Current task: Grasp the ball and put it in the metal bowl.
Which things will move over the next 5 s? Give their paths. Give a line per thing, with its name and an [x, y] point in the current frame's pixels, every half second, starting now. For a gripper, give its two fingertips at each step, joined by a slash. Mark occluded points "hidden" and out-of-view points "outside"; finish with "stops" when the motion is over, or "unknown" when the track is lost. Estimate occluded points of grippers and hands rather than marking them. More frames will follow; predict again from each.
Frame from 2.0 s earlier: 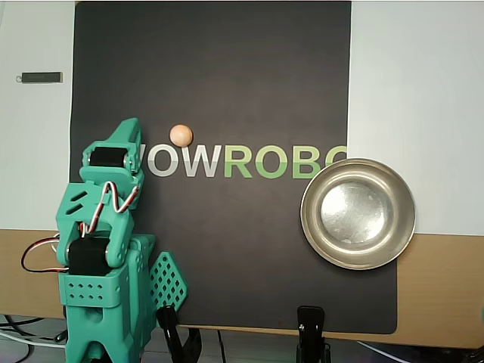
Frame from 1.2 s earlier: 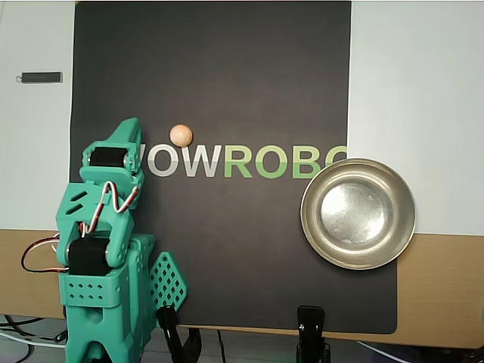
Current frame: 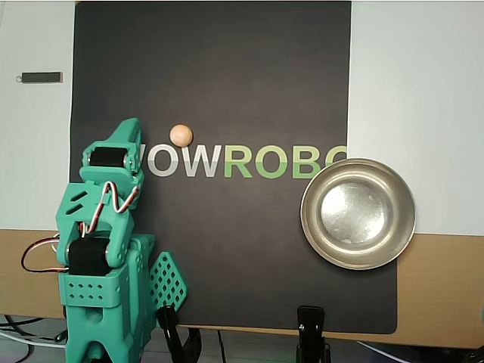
green robot gripper: [133, 119]/[135, 123] [133, 119]/[135, 123] [133, 119]/[135, 123] [133, 119]/[135, 123] [132, 119]/[134, 123] [132, 119]/[133, 124] [128, 126]/[129, 131] [118, 140]/[118, 146] [107, 154]/[107, 160] [105, 141]/[105, 147] [109, 131]/[109, 137]

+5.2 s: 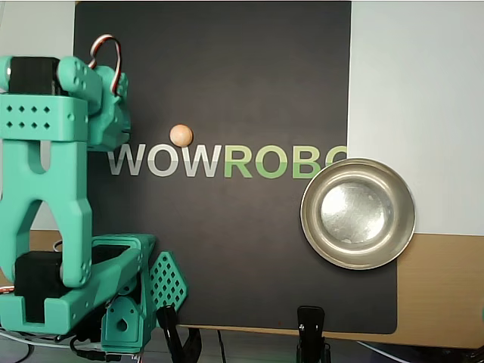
green robot gripper: [112, 127]/[112, 133] [117, 119]/[116, 125] [122, 116]/[118, 120] [124, 111]/[119, 115] [129, 116]/[124, 119] [138, 122]/[133, 125] [152, 127]/[147, 130] [163, 128]/[157, 131] [171, 128]/[164, 131] [178, 128]/[170, 132] [181, 133]/[168, 140]

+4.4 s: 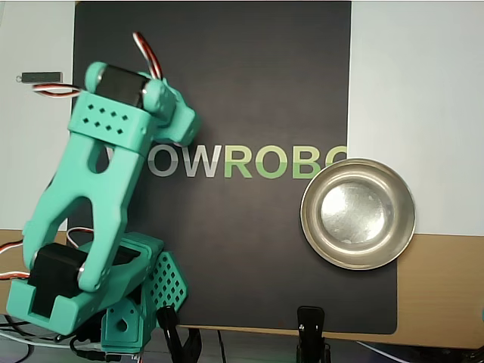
green robot gripper: [177, 127]/[170, 131] [180, 132]/[169, 139] [183, 138]/[167, 147] [186, 135]/[167, 145] [189, 133]/[168, 144] [190, 130]/[168, 142] stops

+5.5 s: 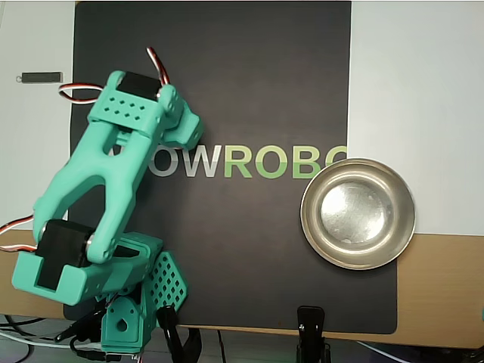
green robot gripper: [191, 129]/[170, 141] [191, 129]/[170, 141] [188, 140]/[167, 151] [188, 130]/[167, 142] [201, 132]/[178, 142] [231, 151]/[207, 157] [251, 170]/[227, 172] [273, 195]/[248, 194] [304, 213]/[280, 208] [341, 219]/[318, 211] [360, 222]/[338, 213]

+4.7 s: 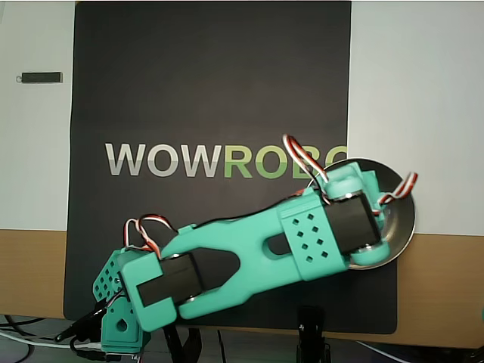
green robot gripper: [352, 222]/[329, 213] [366, 222]/[343, 213] [367, 223]/[344, 214] [368, 226]/[346, 215] [368, 229]/[349, 214] [367, 232]/[353, 213] [367, 234]/[359, 211] [368, 233]/[363, 209] stops

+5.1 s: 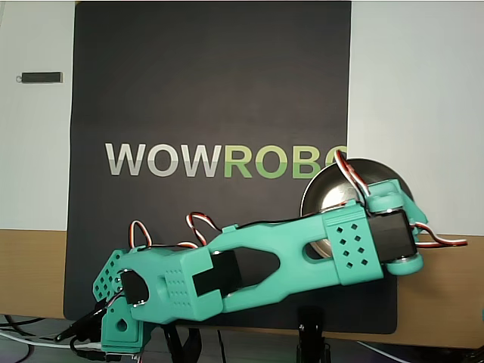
green robot gripper: [368, 232]/[362, 209] [368, 232]/[362, 209] [368, 232]/[362, 209] [368, 233]/[362, 209] [368, 235]/[362, 209] [369, 238]/[362, 209] [367, 239]/[360, 209] [365, 232]/[357, 203] [353, 195]/[342, 169] [342, 159]/[326, 135] [336, 137]/[317, 114]

